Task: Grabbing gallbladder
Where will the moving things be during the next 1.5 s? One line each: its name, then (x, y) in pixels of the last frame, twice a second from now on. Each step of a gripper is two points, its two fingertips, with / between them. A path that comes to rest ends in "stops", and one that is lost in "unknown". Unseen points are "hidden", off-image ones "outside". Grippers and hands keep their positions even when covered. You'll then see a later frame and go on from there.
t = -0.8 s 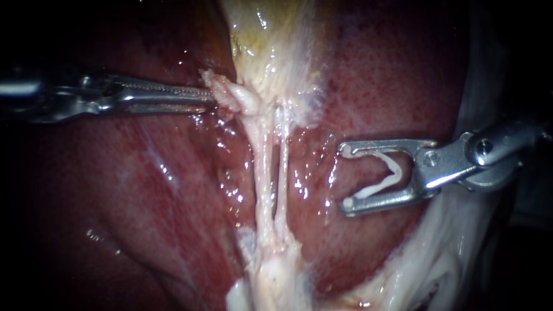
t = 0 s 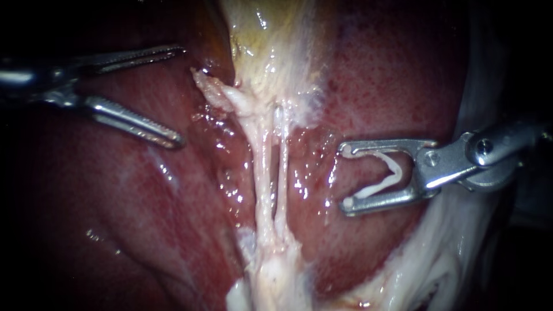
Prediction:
left gripper: (185, 50)/(183, 143) (229, 75)/(222, 147) (239, 105)/(239, 121) (210, 80)/(213, 95)

